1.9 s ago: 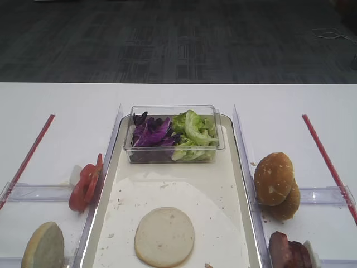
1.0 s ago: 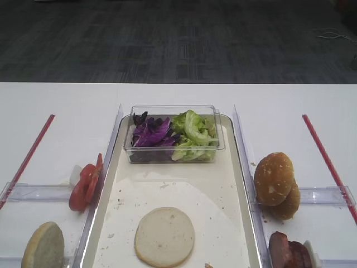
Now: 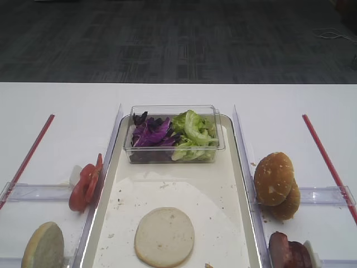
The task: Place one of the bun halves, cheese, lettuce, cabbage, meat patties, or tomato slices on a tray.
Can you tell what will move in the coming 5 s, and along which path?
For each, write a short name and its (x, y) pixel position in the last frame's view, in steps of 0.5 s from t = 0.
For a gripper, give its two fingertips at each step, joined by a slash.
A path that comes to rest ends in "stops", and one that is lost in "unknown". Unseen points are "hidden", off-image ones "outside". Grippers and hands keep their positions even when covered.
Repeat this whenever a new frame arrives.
robot's right gripper: outside outside outside outside outside outside outside (333, 134)/outside (311, 119)/(333, 118) (297, 105)/(318, 104) (292, 97)/(312, 95)

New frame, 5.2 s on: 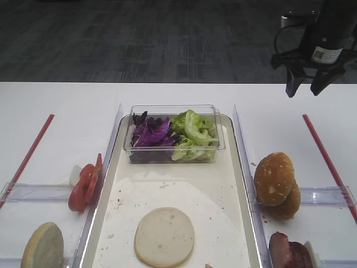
green lettuce leaf: (192, 126) (192, 126) (192, 126) (192, 126) (192, 126) (192, 126) (193, 129) (193, 124) (193, 117) (193, 115) (200, 128)
robot's right gripper: (291, 94)/(311, 93) (287, 97)/(306, 96) (252, 103)/(270, 100) (213, 105)/(231, 101) (192, 116)/(209, 111) (188, 131)/(203, 125) (190, 141)/(202, 137) (194, 140)/(198, 138) (194, 128)/(195, 128) (188, 120)/(189, 120) (202, 136)/(203, 136)

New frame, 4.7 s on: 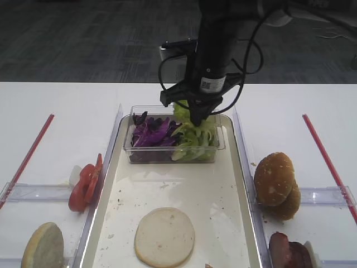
green lettuce leaf: (193, 115) (204, 138) (190, 167) (176, 195) (163, 221) (155, 225) (158, 228) (160, 229) (160, 228) stops
robot's right gripper: (194, 124)/(195, 124) (207, 148)/(208, 147) (196, 181)/(197, 180) (159, 209)/(160, 208) (160, 236)/(161, 235) (154, 242)/(155, 241) (159, 244)/(160, 243) (148, 256)/(170, 232) (147, 261)/(175, 232) (144, 255)/(172, 225) (145, 225)/(174, 199)

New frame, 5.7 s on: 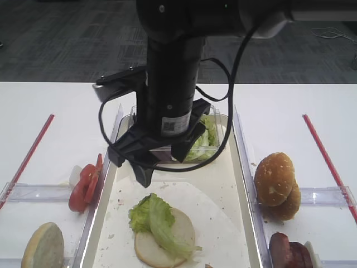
robot's right gripper: (143, 182)/(170, 164) (199, 140)/(223, 131) (264, 113)/(289, 111) (316, 104)/(344, 105) (323, 111)/(351, 113) (341, 138)/outside outside outside outside outside outside

